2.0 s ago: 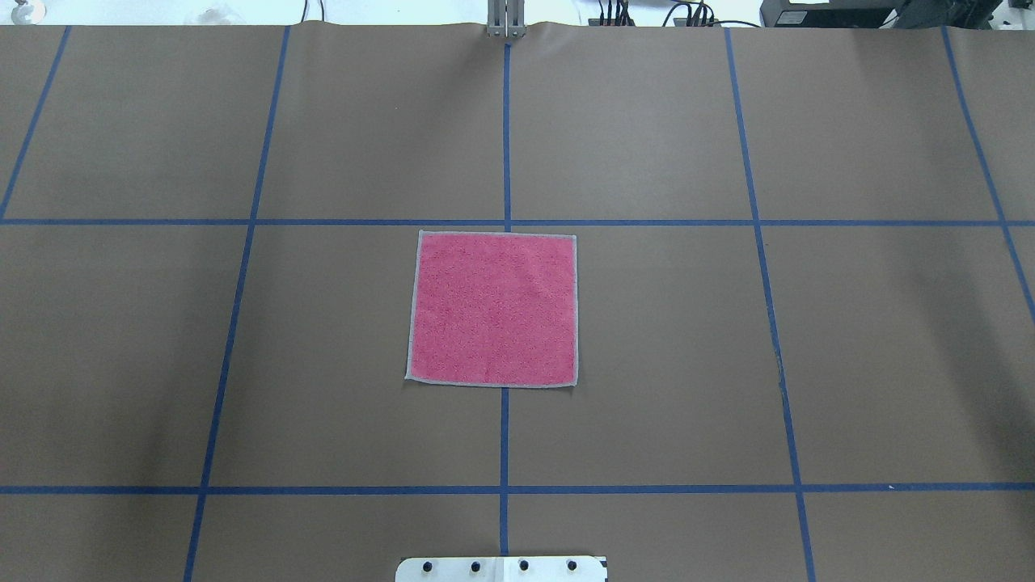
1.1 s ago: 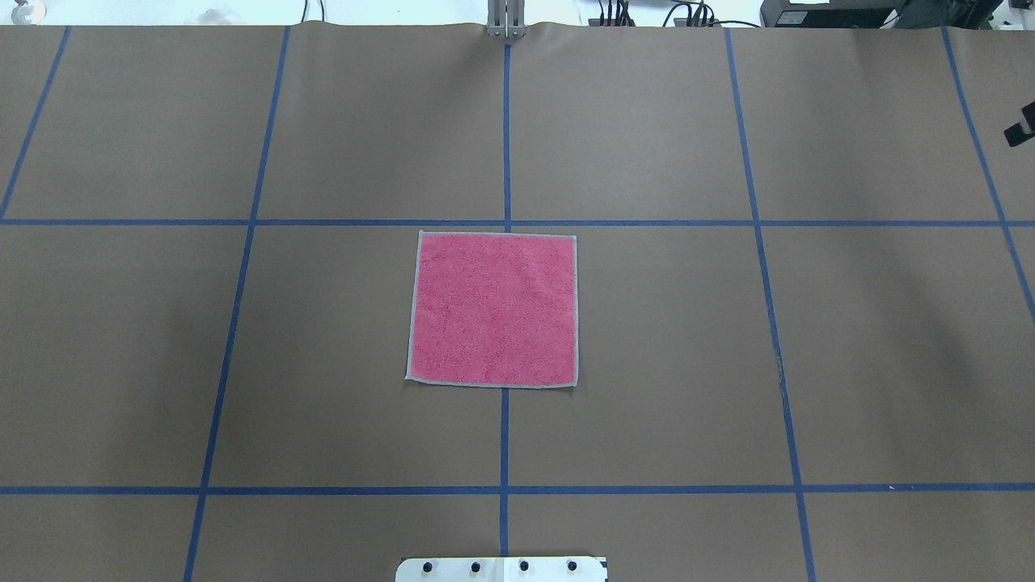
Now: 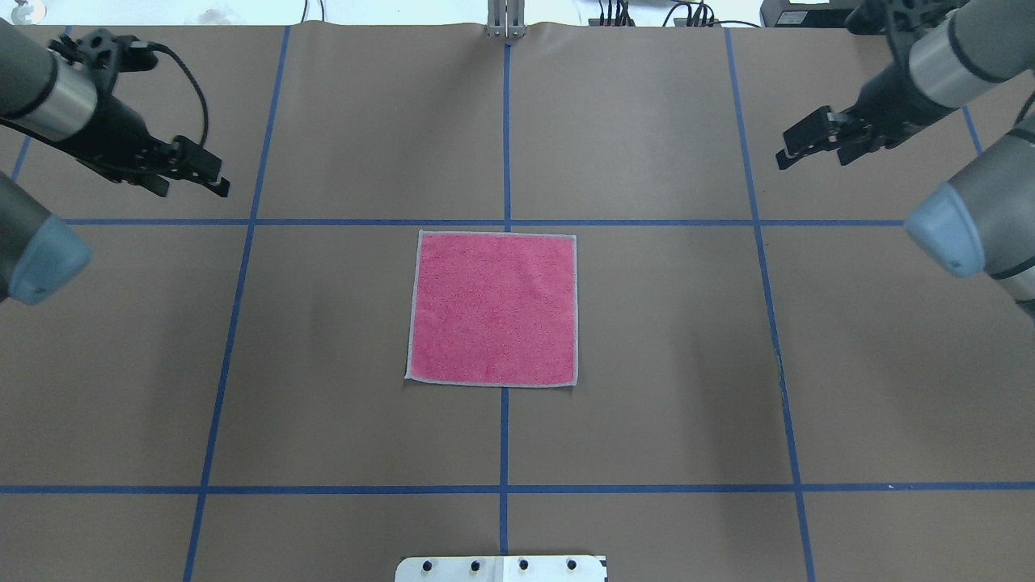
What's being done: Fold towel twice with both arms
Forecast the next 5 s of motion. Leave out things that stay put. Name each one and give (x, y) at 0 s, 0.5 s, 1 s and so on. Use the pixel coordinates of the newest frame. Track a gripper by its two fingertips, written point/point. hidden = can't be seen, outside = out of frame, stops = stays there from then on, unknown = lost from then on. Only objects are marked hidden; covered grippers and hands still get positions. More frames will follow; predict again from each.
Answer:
robot's left gripper: (231, 224)/(286, 217) (347, 309)/(400, 289) (382, 351)/(435, 330) (392, 363)/(441, 346) (395, 366)/(438, 351) (399, 369)/(437, 356) (406, 371)/(433, 362) (409, 371)/(428, 365) (418, 369)/(418, 369) stops
robot's right gripper: (734, 177)/(790, 180) (661, 221)/(716, 237) (633, 257)/(688, 273) (623, 271)/(678, 285) (622, 273)/(677, 287) (622, 274)/(677, 287) (622, 274)/(677, 286) (622, 274)/(677, 287) (621, 277)/(674, 289) (582, 298)/(636, 314) (550, 333)/(604, 347)

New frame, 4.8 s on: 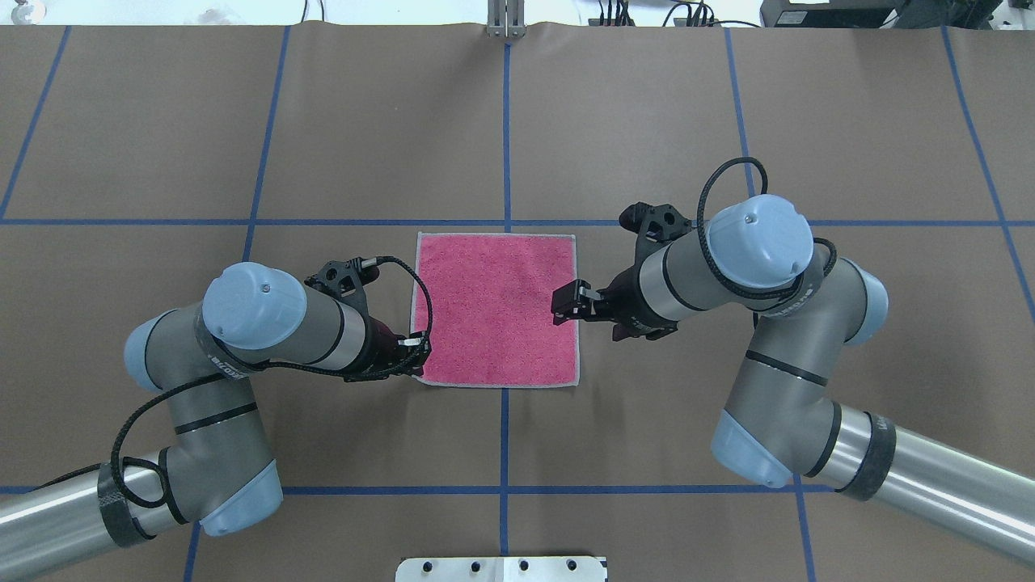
pink and grey towel: (493, 309) (493, 309) (493, 309) (493, 309) (493, 309) (494, 309) (495, 308) (496, 288) (496, 279) (495, 271) (495, 265)
robot's left gripper: (420, 370)/(420, 370) (421, 370)/(421, 370) (421, 370)/(421, 370) (421, 369)/(421, 369) (421, 369)/(421, 369) (422, 369)/(422, 369) (437, 360)/(437, 360) (432, 315)/(432, 314) (429, 284)/(429, 284) (419, 262)/(419, 262) (413, 261)/(414, 261)
robot's right gripper: (559, 318)/(613, 333) (549, 344)/(602, 357) (545, 359)/(596, 371) (550, 368)/(589, 376) (554, 371)/(587, 378) (568, 374)/(570, 374) (564, 361)/(565, 361) (568, 320)/(568, 320) (562, 281)/(563, 281) (574, 265)/(574, 265) (575, 252)/(576, 252)

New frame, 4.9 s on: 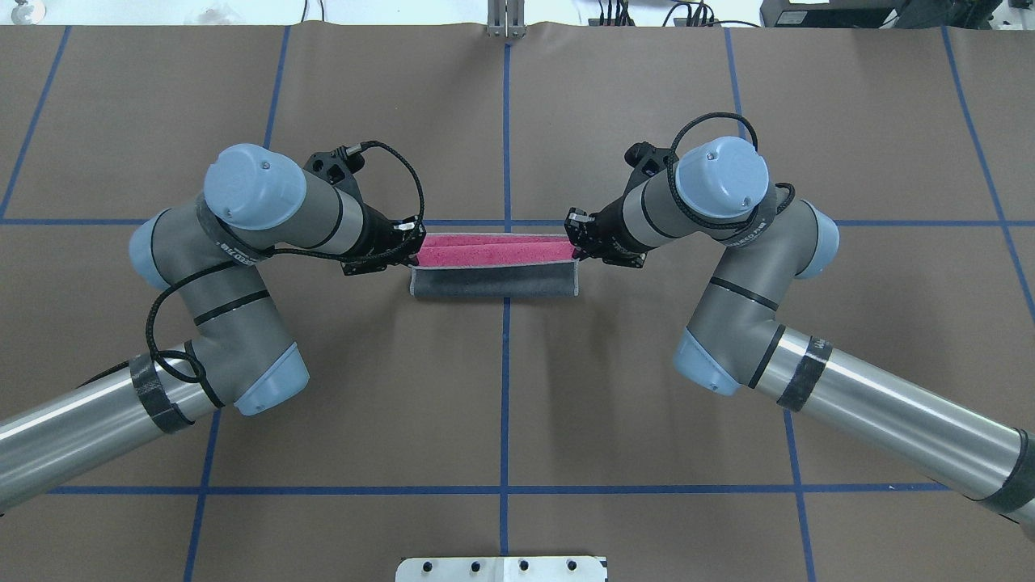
robot's left gripper: (414, 261)/(414, 261) (414, 262)/(414, 261) (413, 260)/(413, 260) (414, 258)/(415, 257) (415, 253)/(418, 252) (399, 252)/(439, 230) (404, 265)/(453, 235) (417, 286)/(466, 257) (435, 280)/(482, 251) (440, 266)/(487, 237) (452, 252)/(498, 223)
robot's right gripper: (577, 254)/(578, 254) (568, 245)/(569, 245) (570, 246)/(571, 246) (572, 246)/(573, 247) (569, 244)/(572, 245) (550, 219)/(592, 244) (559, 198)/(607, 228) (593, 177)/(641, 207) (616, 172)/(664, 201) (630, 173)/(678, 202) (634, 174)/(682, 202)

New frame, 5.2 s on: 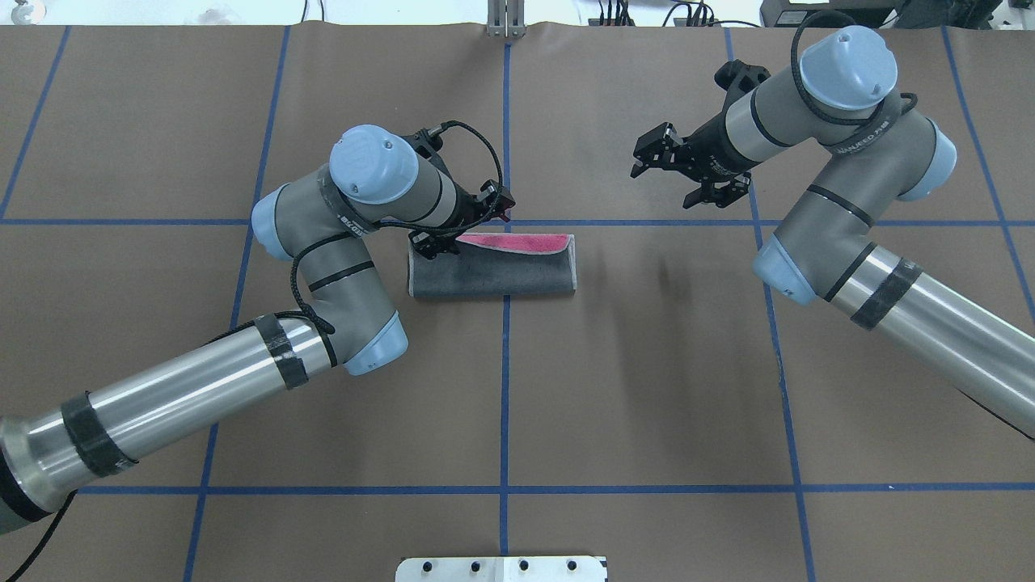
robot's left gripper: (459, 247)/(505, 218) (475, 232)/(521, 202) (480, 211)/(527, 179) (450, 166)/(497, 133) (404, 152)/(451, 118) (392, 151)/(439, 118) (392, 154)/(439, 121) stops
robot's right gripper: (635, 174)/(683, 202) (637, 175)/(685, 203) (642, 169)/(690, 197) (605, 186)/(652, 219) (550, 207)/(594, 246) (535, 230)/(577, 270) (539, 239)/(580, 279) (543, 245)/(580, 281) (545, 253)/(576, 283) (556, 265)/(568, 277) (567, 281)/(568, 282)

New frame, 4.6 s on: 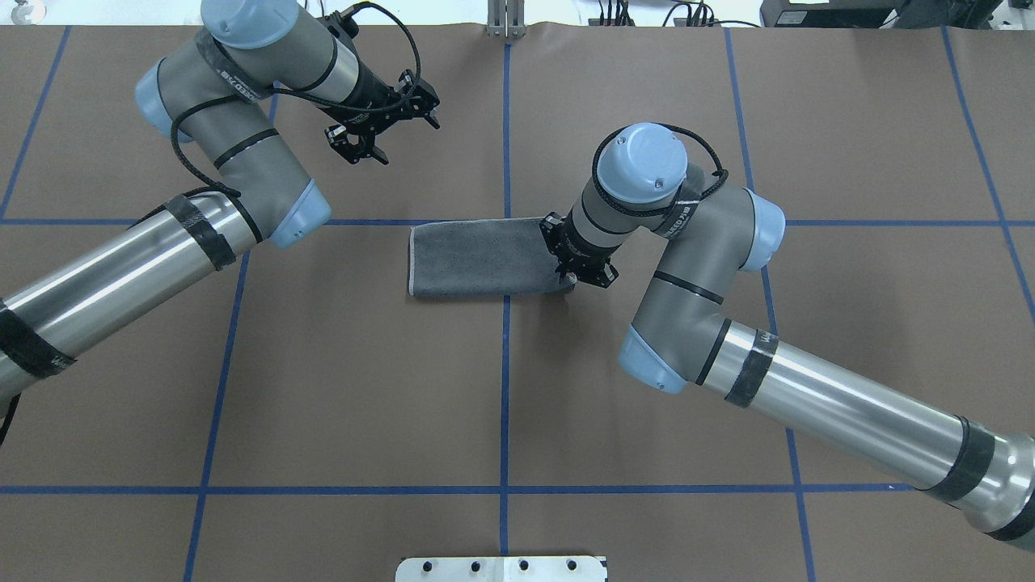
pink and grey towel: (492, 257) (496, 268) (480, 314) (457, 362) (457, 369) stops
robot's left gripper: (388, 159)/(435, 127) (387, 160)/(434, 128) (379, 162)/(426, 131) (375, 160)/(422, 129) (372, 157)/(419, 126) (323, 156)/(370, 123) (286, 229)/(333, 191) (350, 366)/(397, 324) (394, 469)/(446, 430) (399, 485)/(451, 448) (413, 477)/(463, 443)
robot's right gripper: (562, 271)/(565, 273) (561, 288)/(562, 289) (501, 360)/(502, 361) (445, 405)/(448, 407) (402, 376)/(452, 407) (478, 278)/(533, 318) (613, 222)/(669, 247) (640, 214)/(696, 234) stops

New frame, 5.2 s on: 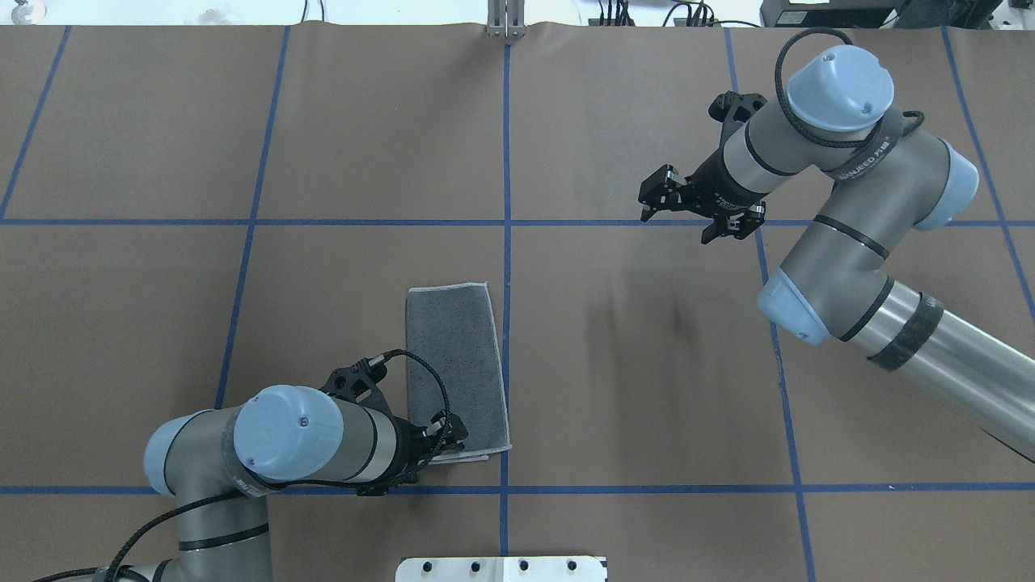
pink and grey towel: (456, 373) (456, 373) (457, 373) (458, 359) (447, 328) (438, 302) (438, 289) (441, 276) (442, 268) stops
robot's left gripper: (416, 475)/(462, 443) (419, 466)/(458, 439) (441, 450)/(445, 447) (469, 423)/(470, 422) (449, 338)/(450, 337) (423, 287)/(424, 286) (431, 266)/(432, 264) (445, 246)/(446, 244) (440, 234)/(440, 233) (441, 235)/(462, 204) (424, 225)/(456, 178)
robot's right gripper: (646, 218)/(701, 238) (647, 220)/(702, 240) (645, 224)/(700, 244) (644, 229)/(698, 248) (638, 237)/(693, 255) (635, 239)/(690, 257) (632, 244)/(687, 260) (628, 249)/(683, 265) stops

